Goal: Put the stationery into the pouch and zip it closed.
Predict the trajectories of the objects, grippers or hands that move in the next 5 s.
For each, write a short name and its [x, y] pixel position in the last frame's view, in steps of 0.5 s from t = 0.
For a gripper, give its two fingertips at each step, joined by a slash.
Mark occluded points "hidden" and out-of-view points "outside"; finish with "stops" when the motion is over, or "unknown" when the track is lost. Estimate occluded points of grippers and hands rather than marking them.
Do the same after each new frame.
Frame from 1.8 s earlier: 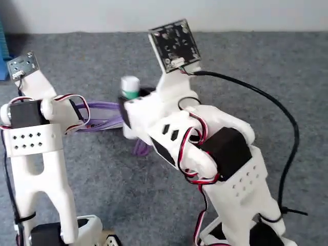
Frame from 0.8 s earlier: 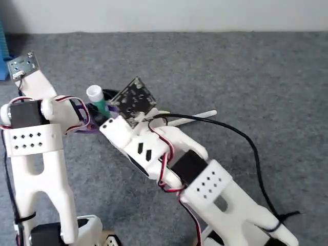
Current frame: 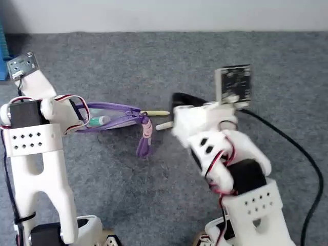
cream pen with pale blue cap: [186, 120] [186, 120] [186, 120] [187, 123] [193, 132] [199, 120] [178, 126] [129, 98] [106, 102] [99, 115] [99, 123]
right gripper: [172, 101]/[174, 94] [197, 111]/[208, 106] [194, 107]/[211, 104] [198, 112]/[212, 110] [201, 111]/[209, 111] [203, 94]/[211, 93] [175, 89]/[185, 86] [124, 71]/[139, 67] [100, 81]/[114, 78] [114, 90]/[128, 87] [146, 95]/[153, 89]

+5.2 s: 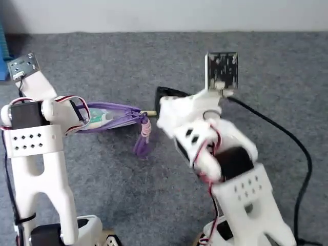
purple-trimmed mesh pouch: [109, 118] [109, 119] [93, 122] [83, 124] stops
green and white glue stick: [96, 119] [97, 119] [81, 124] [72, 127] stops
yellow pen: [142, 113] [142, 113] [142, 113] [142, 113] [142, 113] [145, 121] [151, 142] [151, 142] [150, 143] [175, 147] [192, 149]
left gripper: [83, 119]/[84, 123] [83, 121]/[85, 125] [66, 124]/[67, 127] [56, 126]/[57, 129] stops
right gripper: [157, 96]/[159, 88] [168, 109]/[179, 103] [154, 107]/[168, 102] [143, 104]/[158, 100] [135, 98]/[150, 94] [141, 116]/[152, 112] [173, 131]/[180, 130] [163, 147]/[171, 142] [155, 153]/[161, 149] [178, 159]/[185, 155] [193, 160]/[200, 156]

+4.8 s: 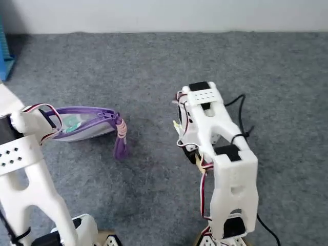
yellow pen: [191, 149] [194, 151] [197, 153] hidden [195, 158] [171, 143] [131, 118] [101, 104] [77, 96] [77, 104] hidden
right gripper: [193, 162]/[200, 158] [192, 156]/[200, 152] [192, 150]/[201, 146] [185, 145]/[196, 141] [182, 144]/[193, 141] [159, 128]/[169, 124] [118, 100]/[132, 95] [87, 84]/[101, 79] [63, 76]/[76, 71] [69, 87]/[83, 84] [81, 113]/[105, 104]

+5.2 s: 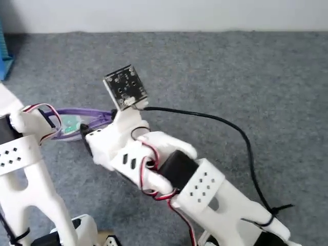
purple-trimmed mesh pouch: [83, 125] [83, 125] [82, 125] [82, 126] [82, 127] [118, 127] [155, 127] [155, 121] [156, 117] [159, 114] [162, 108]
green and white glue stick: [71, 128] [71, 128] [71, 129] [71, 129] [71, 130] [107, 123] [142, 117] [144, 112] [145, 109] [145, 108] [145, 106]
cream pen with pale blue cap: hidden hidden hidden hidden hidden hidden [149, 120] [154, 114] [154, 111] [154, 109] [154, 105]
yellow pen: hidden hidden hidden hidden hidden hidden [147, 127] [149, 119] [150, 116] hidden hidden
orange-capped marker: hidden hidden hidden hidden hidden hidden [133, 120] [136, 115] [137, 113] [138, 111] [139, 109]
left gripper: [54, 126]/[55, 129] [54, 126]/[55, 129] [54, 127]/[56, 130] [55, 128]/[56, 131] [55, 129]/[56, 132] [97, 109]/[112, 111] [138, 90]/[168, 89] [119, 119]/[145, 124] [121, 136]/[143, 146] [136, 134]/[152, 142] [150, 131]/[157, 135]
right gripper: [82, 124]/[112, 111] [128, 132]/[145, 124] [123, 132]/[138, 125] [118, 132]/[131, 125] [112, 131]/[124, 126] [130, 146]/[142, 139] [149, 160]/[160, 153] [156, 148]/[167, 142] [161, 140]/[171, 136] [161, 138]/[171, 133] [161, 134]/[171, 128]

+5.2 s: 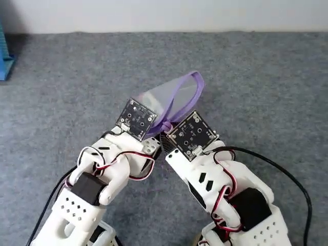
purple-trimmed mesh pouch: [164, 105] [162, 101] [163, 102] [179, 98] [182, 93] [170, 92] [161, 94] [162, 95] [171, 96] [187, 94] [187, 99]
green and white glue stick: [146, 105] [146, 104] [147, 104] [155, 101] [155, 99] hidden hidden hidden hidden hidden [169, 105]
cream pen with pale blue cap: [154, 104] [153, 101] [153, 102] [169, 96] [170, 92] hidden hidden hidden hidden [172, 97] [181, 99]
orange-capped marker: [139, 108] hidden hidden [167, 107] [161, 106] hidden hidden hidden hidden [162, 110] [171, 113]
left gripper: [155, 130]/[159, 133] [159, 124]/[162, 126] [159, 126]/[162, 128] [154, 128]/[158, 131] [147, 120]/[160, 125] [141, 109]/[167, 119] [141, 103]/[168, 113] [149, 101]/[165, 106] [163, 116]/[168, 119] [160, 125]/[163, 127] [158, 121]/[172, 128]
right gripper: [161, 133]/[171, 126] [172, 120]/[183, 112] [189, 92]/[198, 86] [219, 78]/[227, 73] [217, 69]/[226, 65] [191, 74]/[200, 69] [173, 82]/[182, 76] [175, 82]/[184, 76] [189, 75]/[198, 70] [219, 60]/[228, 55] [207, 64]/[215, 59]

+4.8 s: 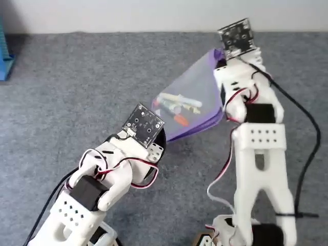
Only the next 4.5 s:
purple-trimmed mesh pouch: [192, 100] [179, 98] [177, 105] [177, 105] [177, 105] [173, 111] [175, 111] [189, 95] [202, 89] [207, 108]
green and white glue stick: [169, 105] hidden hidden hidden hidden hidden hidden hidden [172, 107] [172, 112]
cream pen with pale blue cap: [181, 99] hidden [174, 119] [174, 119] [174, 119] hidden hidden hidden [194, 94] [197, 108]
yellow pen: [179, 105] hidden [176, 122] [176, 122] [176, 122] hidden hidden hidden [185, 98] [188, 109]
orange-capped marker: [171, 113] hidden hidden hidden hidden hidden hidden hidden [188, 89] [194, 101]
left gripper: [160, 125]/[163, 127] [154, 115]/[184, 129] [140, 102]/[171, 113] [137, 102]/[169, 113] [145, 95]/[168, 101] [149, 115]/[160, 118] [145, 128]/[149, 129] [131, 128]/[139, 130] [104, 128]/[123, 131] [70, 138]/[93, 137]
right gripper: [220, 60]/[229, 55] [187, 71]/[195, 66] [179, 78]/[188, 72] [179, 78]/[188, 72] [179, 78]/[188, 72] [186, 79]/[194, 73] [206, 78]/[215, 73] [234, 79]/[243, 75] [237, 97]/[248, 93] [237, 128]/[254, 124]

